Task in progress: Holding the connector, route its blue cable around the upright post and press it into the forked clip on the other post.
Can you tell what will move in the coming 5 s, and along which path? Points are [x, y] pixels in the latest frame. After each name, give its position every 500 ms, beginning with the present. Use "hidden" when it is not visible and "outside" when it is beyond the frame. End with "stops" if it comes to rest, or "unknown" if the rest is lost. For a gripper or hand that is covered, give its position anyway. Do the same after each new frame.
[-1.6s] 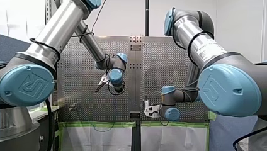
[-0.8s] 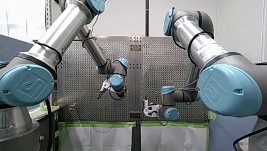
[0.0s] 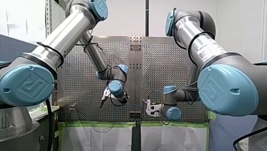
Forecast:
thin blue cable with connector: [113, 120] [113, 120] [113, 120] [113, 120] [113, 120] [113, 120] [113, 120] [114, 120] [116, 123] [118, 126] [120, 127]
robot's left gripper: [125, 100] [129, 102] [132, 105] [137, 110] [132, 106] [133, 108] [133, 108] [137, 108] [139, 107] stops
robot's right gripper: [155, 107] [156, 107] [156, 107] [156, 107] [159, 107] [159, 107] [159, 107] [165, 107] [167, 105] [169, 104] [170, 104]

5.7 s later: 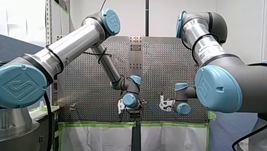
thin blue cable with connector: [122, 128] [125, 128] [125, 127] [125, 127] [125, 127] [124, 126] [124, 126] [123, 125] [121, 124] [120, 122] [118, 120]
robot's left gripper: [139, 106] [138, 106] [137, 106] [137, 109] [136, 107] [136, 105] [136, 105] [132, 106] [128, 105] [129, 104] [129, 102]

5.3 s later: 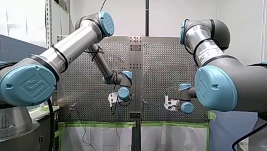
thin blue cable with connector: [118, 119] [117, 114] [117, 109] [118, 104] [119, 100] [119, 93] [117, 86] [115, 81] [113, 79] stops
robot's left gripper: [126, 98] [125, 89] [123, 83] [122, 74] [119, 64] [114, 53] [107, 41] [99, 31] [96, 35] [92, 37] [94, 42]

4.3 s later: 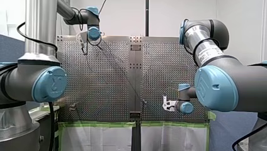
robot's left gripper: [94, 37] [93, 40] [92, 44] [90, 47] [90, 51] [96, 59] [96, 56] [93, 57] [94, 60] [93, 62] [93, 59]

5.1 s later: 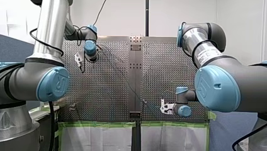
robot's left gripper: [93, 59] [93, 61] [90, 59] [84, 60] [86, 60] [93, 60] [98, 72] [98, 87] [102, 93] [108, 100] [115, 108]
robot's right gripper: [169, 106] [170, 106] [170, 106] [169, 106] [169, 106] [168, 106] [169, 106] [169, 106] [169, 106] [172, 105] [177, 96]

